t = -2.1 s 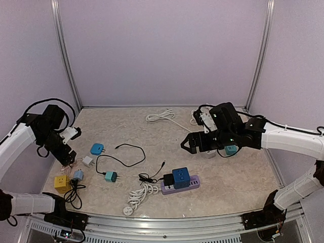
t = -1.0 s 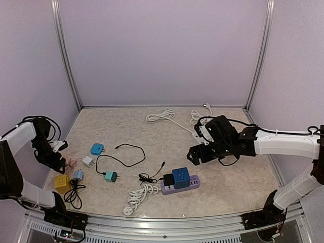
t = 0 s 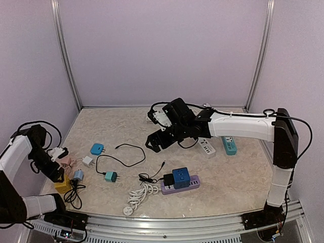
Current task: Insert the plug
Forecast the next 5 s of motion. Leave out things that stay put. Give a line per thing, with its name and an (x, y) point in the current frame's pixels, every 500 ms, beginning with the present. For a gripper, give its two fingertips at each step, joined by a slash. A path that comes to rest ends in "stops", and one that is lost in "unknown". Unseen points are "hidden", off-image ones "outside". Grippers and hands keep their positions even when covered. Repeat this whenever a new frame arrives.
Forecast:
light blue plug adapter: (97, 149) (97, 149) (97, 149) (98, 149) (98, 147) (97, 136) (92, 132) (103, 130) (107, 131) (121, 127) (136, 123)
robot's left gripper: (51, 172)/(63, 181) (81, 133)/(85, 147) (98, 135)/(93, 148) (100, 143)/(94, 155) (100, 145)/(94, 154) (103, 130)/(98, 142) (97, 119)/(91, 136) (104, 124)/(96, 141) (106, 125)/(99, 142) (107, 118)/(102, 147) (123, 119)/(123, 143)
robot's right gripper: (146, 146)/(161, 137) (150, 150)/(165, 140) (147, 151)/(164, 140) (145, 154)/(162, 141) (145, 153)/(162, 141) (158, 124)/(177, 121) (120, 114)/(136, 110) (107, 135)/(120, 131) (105, 134)/(110, 132) (115, 138)/(116, 137) (147, 129)/(148, 126)

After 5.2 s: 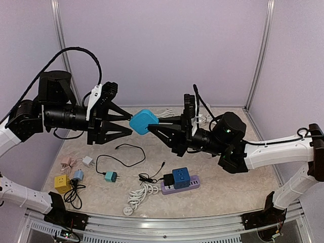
light blue plug adapter: (144, 121) (145, 121) (145, 123) (146, 139) (151, 150) (162, 154) (172, 158) (176, 160) (179, 161) (182, 163) (182, 163)
robot's left gripper: (131, 118)/(132, 132) (139, 121)/(139, 129) (138, 125)/(138, 130) (134, 134)/(135, 139) (142, 146)/(142, 151) (143, 147)/(143, 151) (152, 149)/(151, 168) (173, 158)/(175, 171) (177, 157)/(179, 165) (173, 160)/(176, 171) (174, 163)/(177, 173)
robot's right gripper: (149, 126)/(150, 123) (152, 124)/(152, 120) (151, 127)/(152, 124) (156, 144)/(160, 124) (154, 154)/(157, 135) (156, 149)/(156, 146) (178, 159)/(178, 157) (190, 165)/(189, 162) (188, 163)/(187, 161) stops

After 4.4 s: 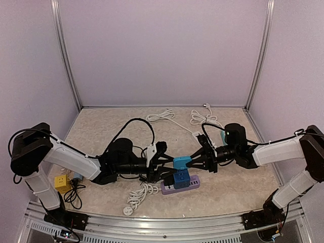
light blue plug adapter: (182, 162) (182, 163) (182, 163) (181, 164) (181, 165) (181, 167) (180, 167) (182, 160) (183, 154) stops
robot's left gripper: (174, 160)/(176, 170) (174, 163)/(177, 173) (175, 168)/(176, 170) (175, 167)/(175, 170) (175, 168)/(176, 170) (174, 171)/(175, 173) (174, 170)/(174, 173) (176, 160)/(177, 163) (176, 157)/(176, 160) stops
robot's right gripper: (187, 164)/(187, 161) (187, 165)/(187, 163) (186, 166)/(186, 164) (186, 166)/(185, 164) (186, 167)/(185, 165) (185, 170)/(185, 168) (184, 169)/(184, 167) (183, 167)/(181, 157) (184, 173)/(181, 163) (186, 173)/(184, 162) (185, 169)/(183, 162)

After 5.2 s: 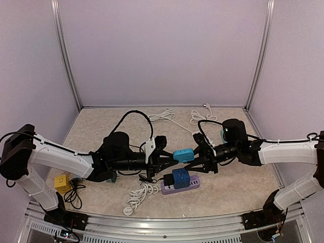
light blue plug adapter: (184, 155) (183, 156) (182, 158) (183, 160) (182, 163) (182, 165) (182, 166) (182, 167) (182, 166) (185, 169) (185, 167)
robot's left gripper: (176, 157)/(177, 160) (176, 159)/(176, 162) (175, 160)/(176, 163) (175, 159)/(177, 168) (176, 164)/(177, 166) (176, 167)/(177, 170) (177, 168)/(178, 171) (177, 169)/(178, 171) (177, 169)/(177, 172) (179, 171)/(180, 174) (179, 171)/(180, 174)
robot's right gripper: (185, 169)/(183, 162) (189, 174)/(186, 163) (190, 163)/(189, 158) (189, 166)/(188, 163) (188, 166)/(188, 164) (187, 169)/(187, 167) (188, 171)/(188, 168) (188, 171)/(188, 169) (188, 171)/(187, 168) (189, 175)/(188, 167) (188, 176)/(186, 164)

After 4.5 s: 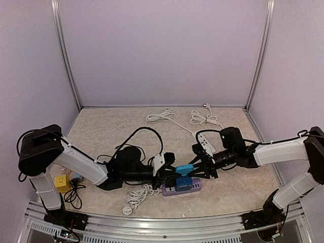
robot's left gripper: (179, 172)/(180, 175) (179, 171)/(180, 174) (179, 167)/(180, 170) (181, 165)/(182, 168) (180, 166)/(181, 169) (180, 169)/(181, 172) (180, 171)/(181, 174) stops

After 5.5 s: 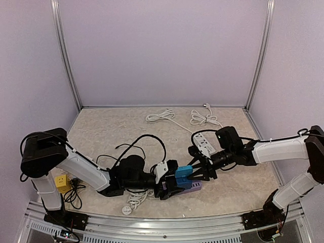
light blue plug adapter: (184, 172) (184, 172) (183, 171) (183, 171) (168, 171) (154, 172) (148, 172) (145, 173) (147, 172) (162, 165) (191, 157)
purple power strip: (182, 187) (182, 187) (182, 187) (182, 187) (168, 188) (155, 189) (151, 189) (148, 189) (149, 189) (162, 184) (185, 176)
dark blue cube socket: (183, 181) (183, 181) (183, 181) (183, 181) (169, 182) (154, 183) (149, 183) (146, 183) (148, 182) (161, 177) (188, 169)
black power adapter: (170, 182) (170, 182) (170, 182) (170, 182) (156, 182) (142, 182) (137, 182) (133, 183) (135, 181) (150, 173) (180, 161)
robot's left gripper: (179, 172)/(184, 189) (171, 158)/(174, 183) (127, 113)/(127, 137) (83, 139)/(83, 164) (74, 148)/(76, 174) (75, 145)/(77, 172) (74, 145)/(77, 171) (72, 144)/(76, 170) (73, 142)/(76, 169) (72, 143)/(78, 168) (89, 149)/(94, 168)
robot's right gripper: (188, 178)/(187, 168) (191, 177)/(189, 159) (196, 167)/(206, 158) (200, 166)/(210, 165) (193, 185)/(199, 186) (161, 200)/(169, 199) (168, 195)/(172, 178) (163, 197)/(163, 182) (159, 194)/(159, 185) (172, 192)/(175, 184) (195, 184)/(203, 179)

